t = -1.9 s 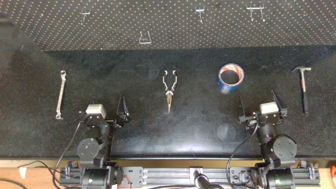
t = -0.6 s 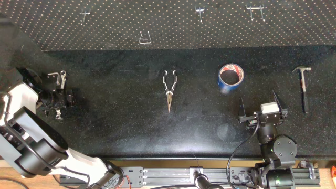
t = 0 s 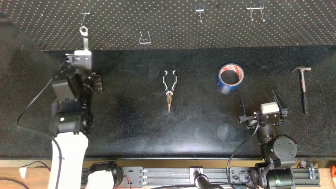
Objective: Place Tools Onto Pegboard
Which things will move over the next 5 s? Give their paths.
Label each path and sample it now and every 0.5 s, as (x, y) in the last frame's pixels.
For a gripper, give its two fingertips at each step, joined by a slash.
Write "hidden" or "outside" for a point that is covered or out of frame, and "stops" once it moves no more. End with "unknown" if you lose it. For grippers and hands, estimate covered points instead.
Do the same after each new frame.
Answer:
silver ring wrench: (87, 58) (88, 50) (91, 40) (94, 30) stops
left gripper: (86, 62)/(90, 62) (87, 54)/(91, 54) (123, 69)/(138, 68) (160, 84)/(185, 82) (160, 84)/(182, 82) (164, 83)/(175, 82) (161, 81)/(171, 81) (152, 68)/(167, 67) (141, 47)/(164, 46) (130, 26)/(160, 25) (100, 54)/(133, 49)

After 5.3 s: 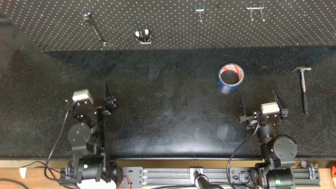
blue tape roll: (230, 77) (230, 77) (230, 77) (230, 77) (228, 80) (206, 32) (198, 16) (199, 19) stops
left gripper: (75, 91)/(106, 82) (91, 96)/(121, 94) stops
right gripper: (241, 96)/(273, 90) (241, 96)/(273, 90) (225, 83)/(256, 75) (210, 76)/(237, 71) (213, 80)/(223, 79) (192, 38)/(196, 37) (184, 24)/(188, 23) (182, 28)/(191, 25) (205, 70)/(227, 67) (290, 95)/(313, 104) (303, 98)/(322, 103)

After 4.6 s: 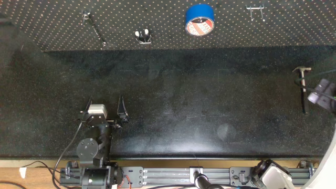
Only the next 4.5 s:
small claw hammer: (303, 89) (303, 89) (303, 89) (304, 89) (305, 89) (300, 58) (265, 41) (256, 37) (253, 29) (254, 24)
right gripper: (310, 98)/(332, 110) (301, 98)/(320, 101) (297, 98)/(311, 96) (302, 97)/(309, 96) (305, 97)/(310, 96) (297, 69)/(302, 69) (264, 54)/(269, 54) (253, 48)/(258, 48) (256, 53)/(275, 52) (251, 79)/(281, 73)

